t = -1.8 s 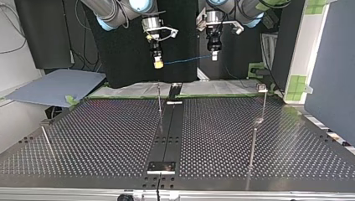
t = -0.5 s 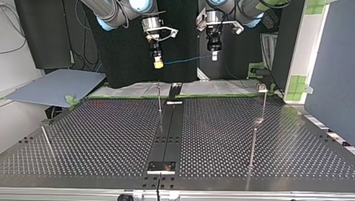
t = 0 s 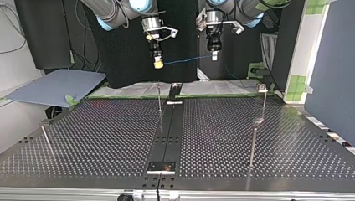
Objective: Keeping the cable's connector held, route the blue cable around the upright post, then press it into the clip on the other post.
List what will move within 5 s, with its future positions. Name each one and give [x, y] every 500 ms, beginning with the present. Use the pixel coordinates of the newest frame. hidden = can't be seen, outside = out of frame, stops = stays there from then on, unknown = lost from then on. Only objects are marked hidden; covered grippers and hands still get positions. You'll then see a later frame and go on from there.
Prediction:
blue cable with connector: [211, 57] [211, 57] [211, 57] [211, 57] [211, 57] [211, 57] [211, 57] [211, 58] [212, 59] [216, 66] [219, 73]
robot's left gripper: [214, 58] [214, 58] [214, 58] [214, 58] [214, 58] [214, 58] [214, 58] [216, 59] [218, 59] [219, 58] [224, 70]
robot's right gripper: [159, 64] [159, 64] [159, 64] [159, 64] [159, 64] [159, 64] [159, 64] [158, 65] [157, 60] [159, 64] [165, 78]

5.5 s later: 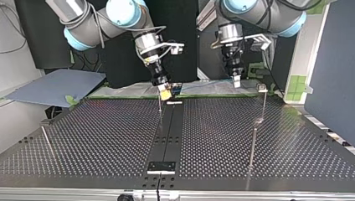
blue cable with connector: [222, 80] [229, 91] [236, 103] [243, 118] [248, 134] [244, 136] [241, 138] [238, 139] [235, 137] [231, 131] [228, 127]
robot's left gripper: [237, 85] [249, 96] [262, 111] [281, 126] [296, 152] [295, 157] [280, 154] [270, 150] [263, 148] [254, 139] [249, 138]
robot's right gripper: [166, 94] [169, 98] [174, 107] [177, 126] [177, 138] [177, 134] [175, 133] [177, 126] [178, 115] [177, 107] [178, 98]

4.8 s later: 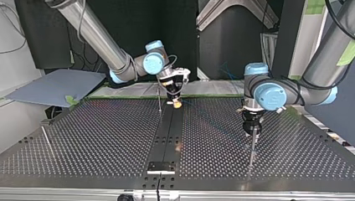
blue cable with connector: [229, 129] [226, 125] [226, 123] [226, 122] [225, 121] [224, 121] [223, 121] [222, 121] [221, 121] [220, 120] [219, 118]
robot's left gripper: [251, 138] [252, 137] [254, 137] [254, 137] [254, 137] [254, 137] [254, 137] [254, 137] [256, 136] [254, 134] [250, 129]
robot's right gripper: [178, 102] [178, 95] [177, 88] [176, 81] [170, 73] [165, 69] [160, 67] [153, 68] [149, 71] [144, 67] [141, 54]

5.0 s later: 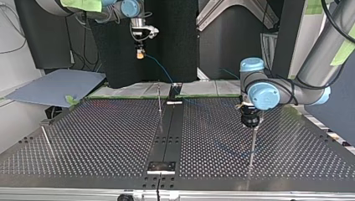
robot's left gripper: [250, 129] [241, 131] [235, 127] [237, 126] [240, 122] [248, 116] [254, 112] [252, 103] [251, 97] [249, 100] [257, 99]

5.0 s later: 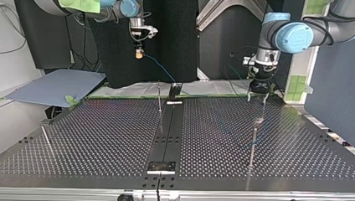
robot's left gripper: [257, 99] [270, 94] [280, 99] [275, 107] [277, 113] [265, 109] [262, 114] [263, 120] [260, 119] [265, 118] [267, 118]

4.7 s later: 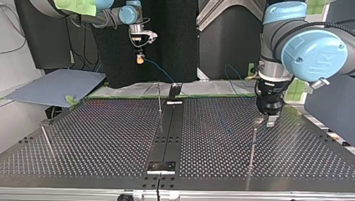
robot's left gripper: [267, 118] [267, 118] [251, 121] [226, 122] [217, 116] [215, 117] [217, 119] [222, 123] [227, 124] [224, 121] [221, 114]

